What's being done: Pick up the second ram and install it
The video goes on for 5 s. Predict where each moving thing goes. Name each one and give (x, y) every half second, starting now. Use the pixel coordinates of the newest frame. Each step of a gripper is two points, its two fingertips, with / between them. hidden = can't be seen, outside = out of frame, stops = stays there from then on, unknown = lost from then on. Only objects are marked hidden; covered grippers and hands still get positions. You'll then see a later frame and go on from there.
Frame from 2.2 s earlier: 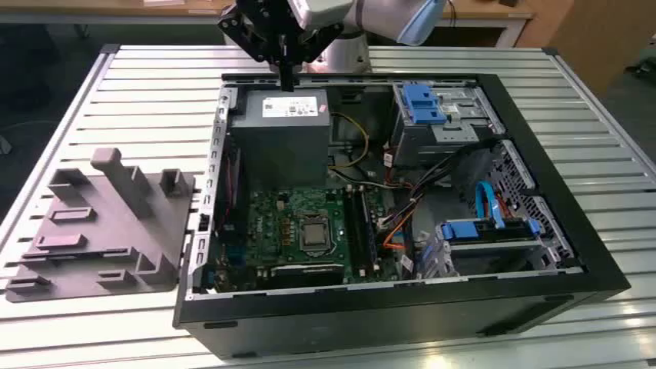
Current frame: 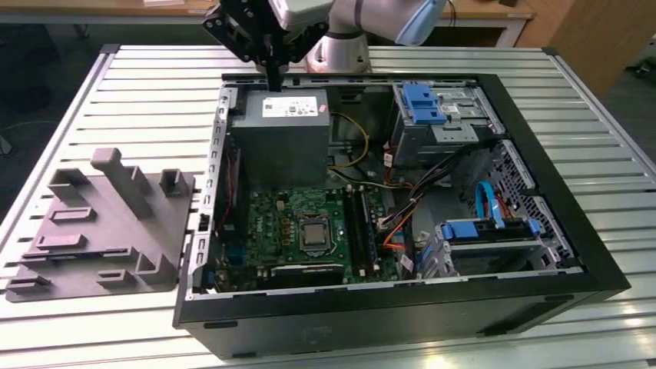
gripper: (277, 94)/(277, 94) (268, 94)/(268, 94) (259, 95)/(259, 95) (249, 95)/(249, 95) (238, 95)/(238, 95) (226, 95)/(226, 95) (213, 96)/(213, 96) (200, 96)/(200, 96) (186, 97)/(186, 97) (172, 97)/(172, 97) (158, 98)/(158, 98)

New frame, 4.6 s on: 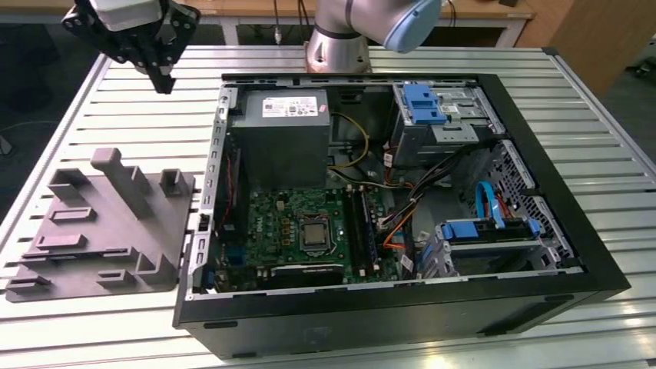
gripper: (169, 97)/(169, 97) (155, 98)/(155, 98) (142, 98)/(142, 98) (130, 99)/(130, 99) (120, 100)/(120, 100) (113, 103)/(113, 103) (106, 107)/(106, 107) (100, 111)/(99, 111) (92, 116)/(92, 116) (85, 122)/(85, 122) (77, 128)/(77, 128)

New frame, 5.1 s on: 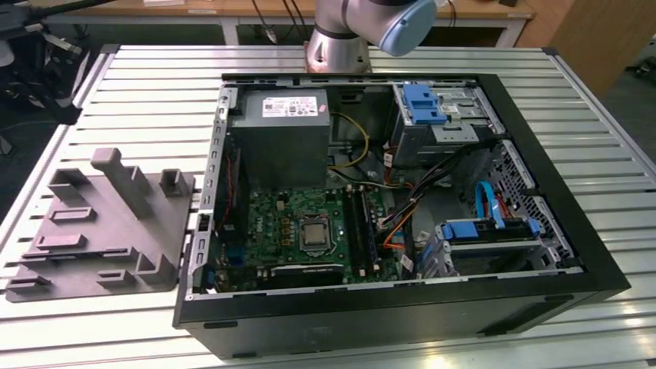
gripper: (76, 129)/(76, 129) (66, 133)/(66, 133) (59, 139)/(58, 139) (55, 145)/(55, 145) (54, 151)/(53, 151) (51, 159)/(51, 159) (50, 166)/(50, 166) (49, 174)/(49, 174) (48, 182)/(48, 182) (46, 191)/(46, 191) (46, 198)/(45, 198)

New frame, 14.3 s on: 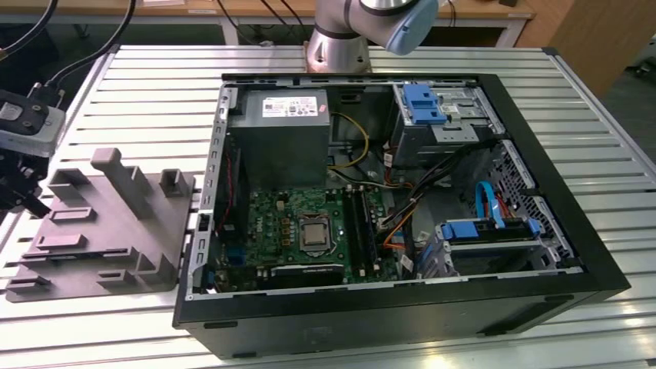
gripper: (46, 221)/(46, 221) (47, 222)/(47, 222) (47, 224)/(47, 224) (48, 225)/(48, 225) (49, 227)/(49, 227) (49, 228)/(49, 228) (50, 230)/(50, 230) (52, 232)/(52, 232) (54, 234)/(54, 234) (55, 238)/(55, 238) (57, 241)/(57, 241)

